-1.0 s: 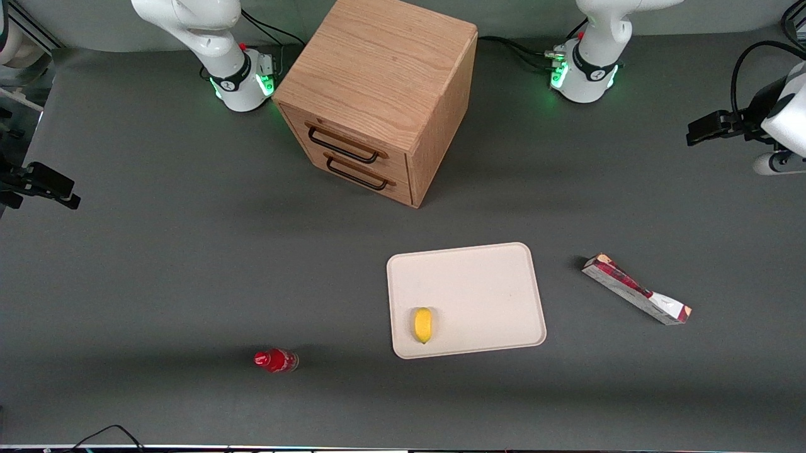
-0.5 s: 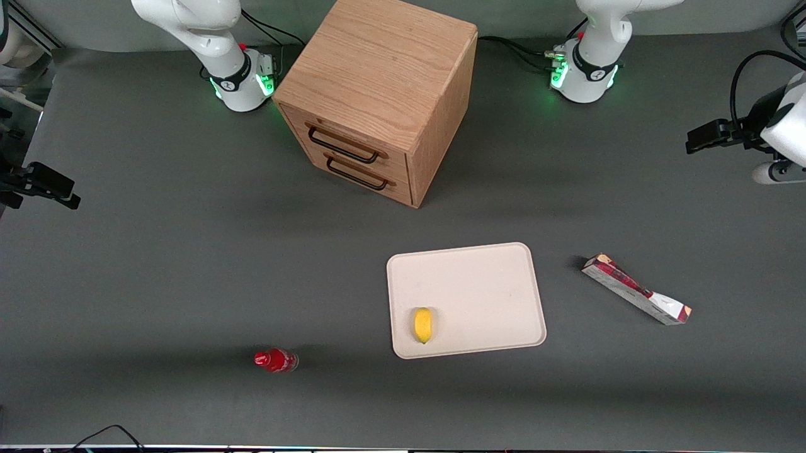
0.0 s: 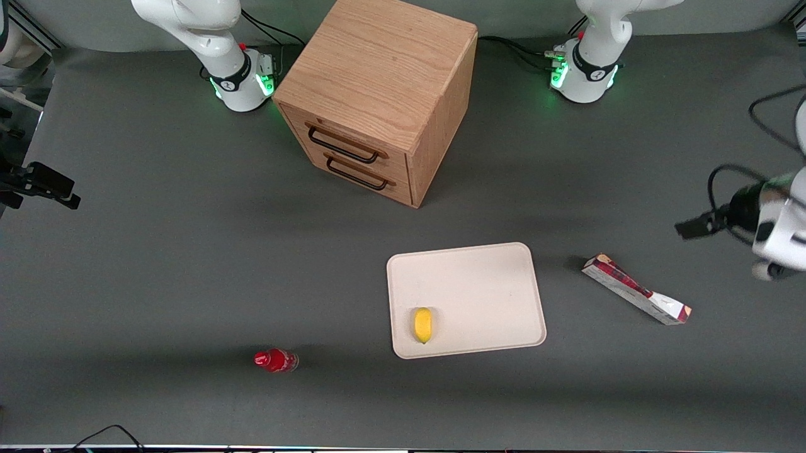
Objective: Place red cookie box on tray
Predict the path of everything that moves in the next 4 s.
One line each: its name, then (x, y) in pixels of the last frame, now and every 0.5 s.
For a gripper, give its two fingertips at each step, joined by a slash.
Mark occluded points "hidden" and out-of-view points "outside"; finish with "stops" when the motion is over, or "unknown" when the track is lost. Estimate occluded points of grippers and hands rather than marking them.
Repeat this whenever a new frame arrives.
red cookie box: (636, 289) (636, 289) (637, 289) (653, 283) (682, 269) (629, 244) (540, 280) (526, 293) (524, 296)
gripper: (678, 231)/(721, 213) (643, 294)/(675, 275) (628, 299)/(649, 287) (641, 293)/(643, 292) (683, 274)/(685, 273) (626, 249)/(628, 248) (540, 289)/(542, 288) (518, 299)/(527, 297) (528, 300)/(561, 286)

